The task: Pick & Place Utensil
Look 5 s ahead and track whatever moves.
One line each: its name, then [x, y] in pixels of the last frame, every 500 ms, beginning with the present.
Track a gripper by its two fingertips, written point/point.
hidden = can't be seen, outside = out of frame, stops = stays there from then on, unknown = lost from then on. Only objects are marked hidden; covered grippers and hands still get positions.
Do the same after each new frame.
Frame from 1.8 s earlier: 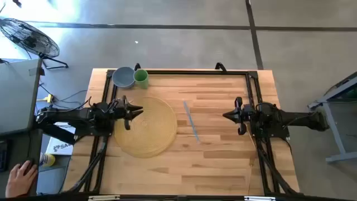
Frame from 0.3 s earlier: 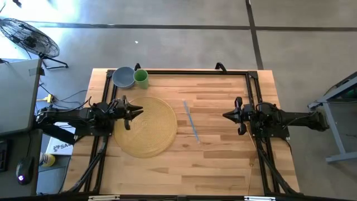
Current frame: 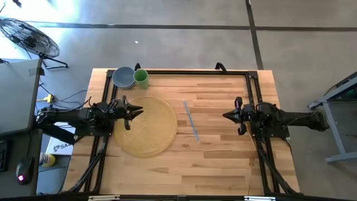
robot's left gripper: [143, 109]/[144, 112] [143, 107]/[143, 110] [134, 90]/[136, 92] [128, 85]/[130, 87] [123, 84]/[126, 86] [124, 86]/[128, 90] [126, 86]/[129, 90] [127, 86]/[130, 90] [125, 84]/[128, 88] [126, 86]/[126, 87] [124, 87]/[124, 87]

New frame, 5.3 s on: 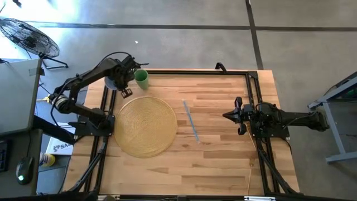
blue bowl: [117, 79] [122, 93] [140, 110] [144, 121] stops
robot's left gripper: [122, 88]/[122, 89] [126, 104]/[126, 105] [139, 126]/[139, 126] [140, 133]/[140, 133] [141, 133]/[140, 133] [140, 132]/[140, 134] [143, 132]/[143, 134] [144, 117]/[144, 120] [132, 96]/[137, 101] [130, 88]/[142, 92] [133, 86]/[145, 90]

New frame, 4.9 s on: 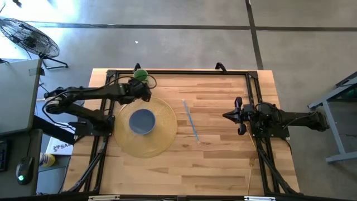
robot's left gripper: [132, 87]/[144, 91] [132, 85]/[146, 88] [134, 82]/[147, 84] [134, 84]/[147, 85] [135, 84]/[148, 85] [135, 84]/[148, 85] [136, 83]/[148, 83] [138, 83]/[150, 84] [139, 81]/[151, 82] [139, 78]/[151, 80] [138, 76]/[150, 78]

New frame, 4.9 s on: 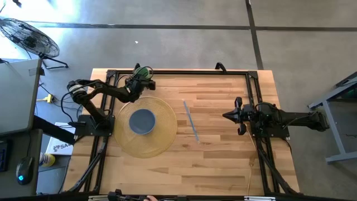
green cup: [142, 77] [143, 77] [143, 77] [147, 76] [160, 87] [158, 93] [161, 94] [164, 95] [166, 98] [165, 100] [164, 101]
robot's left gripper: [138, 77]/[151, 78] [140, 77]/[152, 78] [141, 76]/[151, 78] [146, 75]/[156, 78] [162, 85]/[166, 93] [165, 93]/[163, 103] [167, 95]/[164, 105] [172, 96]/[166, 106] [174, 100]/[167, 108] [172, 101]/[165, 109] [171, 100]/[164, 110]

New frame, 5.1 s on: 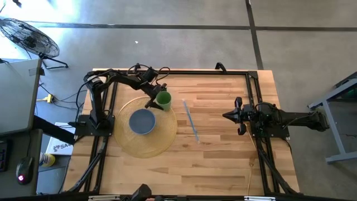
robot's left gripper: [171, 100]/[164, 110] [170, 101]/[163, 110] [169, 101]/[162, 110] [169, 99]/[162, 109] [167, 101]/[161, 110] [167, 99]/[161, 109] [166, 99]/[161, 109] [165, 100]/[160, 109] [165, 100]/[160, 109] [161, 97]/[156, 108] [154, 93]/[152, 104]

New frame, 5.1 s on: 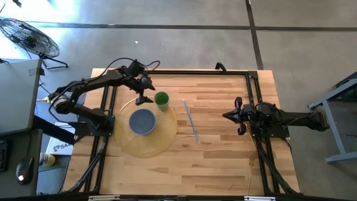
robot's left gripper: [155, 91]/[153, 102] [152, 88]/[152, 99] [152, 101]/[149, 114] [157, 121]/[147, 135] [158, 124]/[148, 139] [161, 115]/[156, 131] [161, 110]/[159, 125] stops
robot's right gripper: [223, 115]/[223, 115] [223, 115]/[223, 115] [223, 114]/[223, 114] [226, 108]/[226, 108] [218, 112]/[218, 112] [199, 114]/[199, 114] [191, 113]/[191, 113] [186, 114]/[188, 112] [187, 115]/[189, 114] stops

